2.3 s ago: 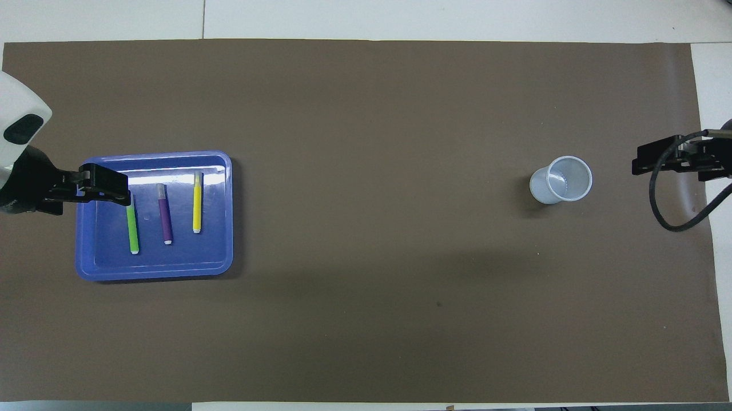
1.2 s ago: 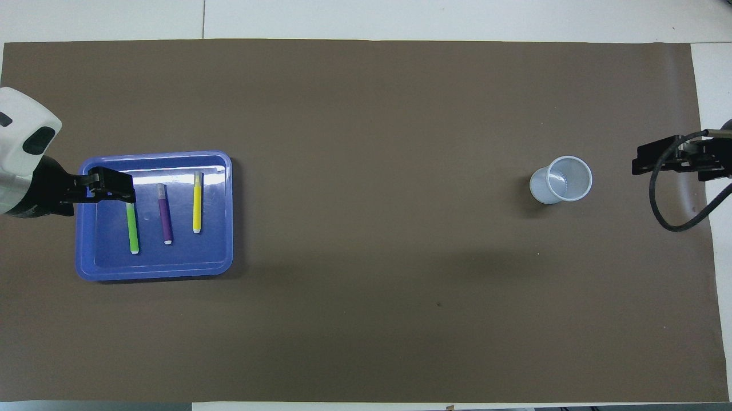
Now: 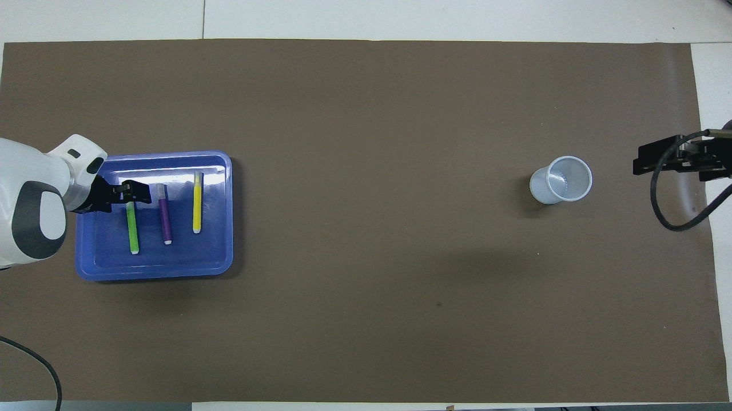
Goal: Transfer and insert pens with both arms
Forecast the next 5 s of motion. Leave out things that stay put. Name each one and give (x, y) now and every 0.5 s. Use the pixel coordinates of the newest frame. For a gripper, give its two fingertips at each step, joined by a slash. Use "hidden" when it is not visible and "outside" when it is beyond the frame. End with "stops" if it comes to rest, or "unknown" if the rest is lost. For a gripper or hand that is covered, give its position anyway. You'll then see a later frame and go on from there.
green pen: (133, 224) (133, 224) (133, 224) (132, 224) (128, 222) (123, 211) (173, 194) (253, 183) (320, 185) (367, 189) (368, 188)
robot's left gripper: (147, 197)/(109, 206) (146, 206)/(110, 212) (141, 209)/(120, 212) (135, 210)/(128, 211) (128, 208)/(121, 209) (120, 190)/(112, 193) (166, 174)/(161, 181) (265, 173)/(262, 182) (336, 184)/(335, 194) (356, 189)/(356, 199) (357, 189)/(357, 199)
robot's right gripper: (703, 172)/(639, 166) (704, 172)/(641, 166) (704, 172)/(641, 166) (704, 172)/(641, 166) (707, 171)/(642, 167) (703, 172)/(639, 167) (654, 168)/(600, 160) (515, 171)/(466, 146) (431, 189)/(382, 156) (407, 193)/(357, 167) (408, 185)/(365, 167)

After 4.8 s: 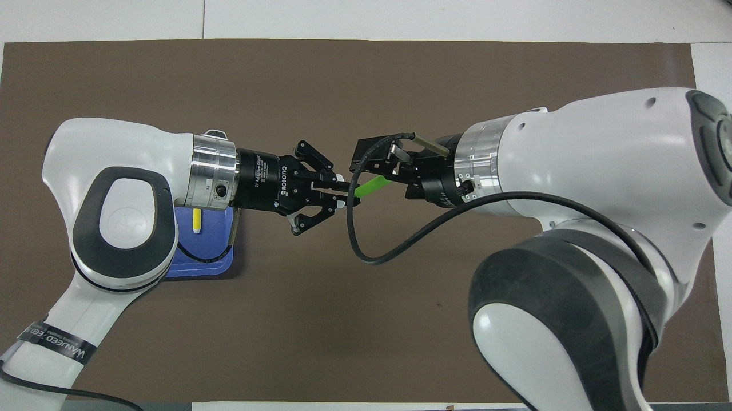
green pen: (367, 188) (368, 188) (376, 184) (409, 174) (488, 164) (553, 169) (575, 173) (574, 181) (573, 184) (574, 186) (578, 189)
robot's left gripper: (356, 189)/(357, 199) (357, 188)/(358, 198) (358, 187)/(359, 197) (353, 160)/(358, 210) (346, 154)/(353, 212) (318, 161)/(318, 216) (271, 176)/(254, 224) (179, 173)/(145, 208) (140, 194)/(94, 203) (158, 201)/(117, 203) (168, 204)/(131, 206)
robot's right gripper: (410, 188)/(361, 165) (396, 175)/(378, 168) (392, 170)/(383, 167) (433, 153)/(423, 150) (545, 151)/(536, 152) (592, 151)/(583, 154) (604, 160)/(596, 163) (596, 164)/(588, 167) (593, 168)/(585, 171) (592, 170)/(584, 172) (600, 172)/(590, 175)

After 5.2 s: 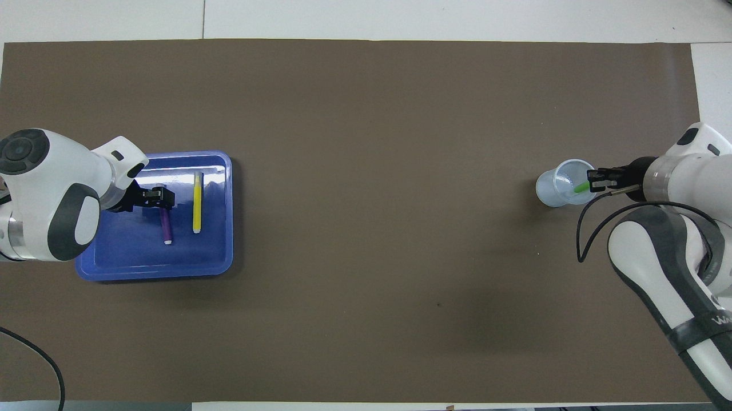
purple pen: (165, 215) (165, 215) (163, 215) (161, 213) (157, 204) (162, 194) (239, 169) (309, 172) (356, 178) (387, 180) (391, 177)
robot's left gripper: (167, 204)/(134, 206) (174, 203)/(143, 208) (168, 203)/(155, 205) (163, 203)/(156, 205) (157, 192)/(150, 194) (168, 175)/(162, 181) (240, 158)/(237, 167) (306, 166)/(304, 177) (369, 178)/(369, 188) (380, 179)/(380, 189) (382, 176)/(384, 186)
robot's right gripper: (606, 172)/(584, 176) (624, 165)/(580, 173) (636, 156)/(588, 157) (650, 166)/(593, 166) (690, 181)/(624, 180) (700, 168)/(633, 167) (699, 163)/(631, 162) (591, 156)/(539, 141) (494, 150)/(443, 127) (451, 162)/(397, 146) (435, 160)/(382, 147)

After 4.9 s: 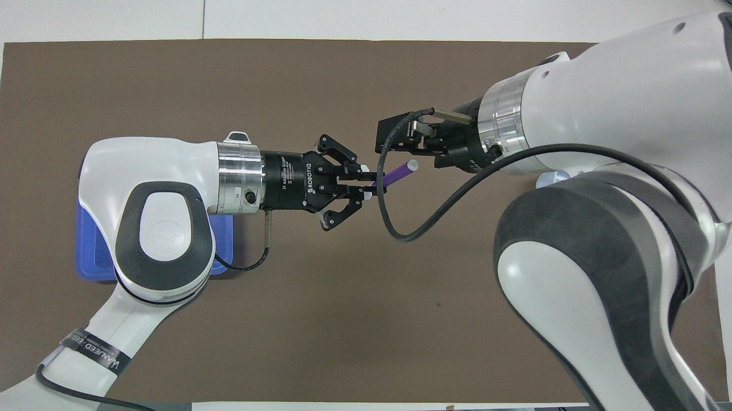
purple pen: (391, 178) (392, 175) (391, 174) (395, 172) (432, 162) (502, 154) (565, 157) (584, 181) (580, 184) (575, 193) (574, 195)
robot's left gripper: (382, 176)/(383, 187) (382, 173)/(383, 183) (386, 172)/(387, 182) (387, 168)/(389, 181) (375, 146)/(391, 201) (355, 135)/(372, 191) (315, 148)/(322, 202) (266, 188)/(245, 233) (210, 196)/(173, 224) (199, 196)/(156, 205) (211, 201)/(174, 205)
robot's right gripper: (435, 160)/(382, 147) (421, 159)/(390, 152) (409, 162)/(392, 159) (411, 159)/(400, 157) (444, 148)/(434, 147) (549, 141)/(539, 142) (590, 162)/(580, 163) (597, 171)/(587, 171) (588, 180)/(579, 180) (585, 187)/(576, 187) (585, 188)/(576, 189)

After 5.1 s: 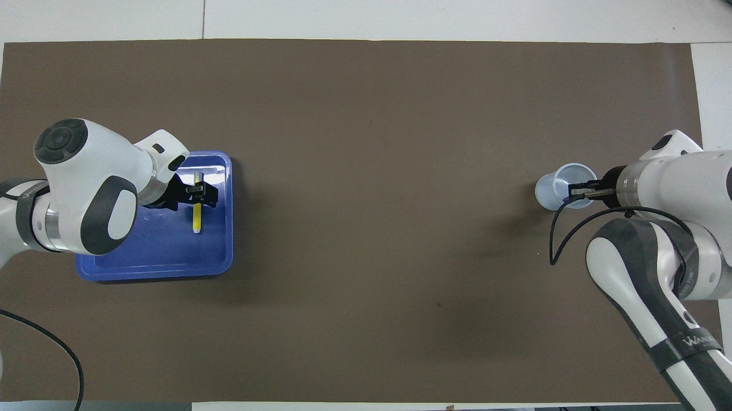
yellow pen: (197, 203) (197, 203) (196, 203) (192, 202) (184, 195) (197, 179) (254, 169) (335, 174) (366, 180) (398, 179) (396, 175)
robot's left gripper: (212, 201)/(176, 205) (212, 205)/(179, 206) (204, 202)/(189, 203) (198, 202)/(190, 202) (181, 193)/(173, 196) (205, 167)/(200, 175) (272, 158)/(270, 168) (350, 170)/(349, 181) (395, 179)/(397, 189) (397, 172)/(399, 183) (395, 168)/(398, 179)
robot's right gripper: (584, 188)/(576, 189) (586, 188)/(574, 189) (594, 187)/(568, 189) (620, 164)/(574, 168) (665, 149)/(608, 149) (675, 156)/(613, 153) (649, 161)/(586, 155) (584, 160)/(534, 141) (497, 160)/(450, 130) (457, 172)/(403, 154) (447, 162)/(398, 151)

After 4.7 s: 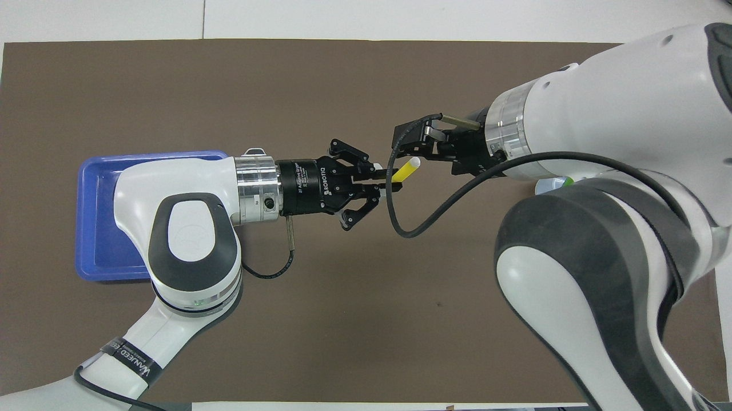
yellow pen: (398, 177) (395, 174) (394, 172) (395, 171) (436, 157) (526, 154) (580, 166) (572, 176) (562, 180) stops
robot's left gripper: (396, 171)/(399, 182) (394, 167)/(397, 177) (394, 166)/(397, 176) (392, 160)/(396, 173) (377, 138)/(399, 188) (361, 134)/(380, 186) (332, 151)/(327, 202) (307, 150)/(283, 193) (278, 132)/(255, 175) (272, 131)/(247, 174) (251, 137)/(220, 175)
robot's right gripper: (452, 164)/(399, 149) (438, 165)/(393, 156) (416, 155)/(406, 152) (415, 152)/(405, 151) (474, 132)/(464, 131) (587, 124)/(577, 125) (597, 150)/(588, 152) (590, 159)/(581, 160) (579, 162)/(570, 164) (577, 160)/(566, 162) (598, 148)/(555, 156)

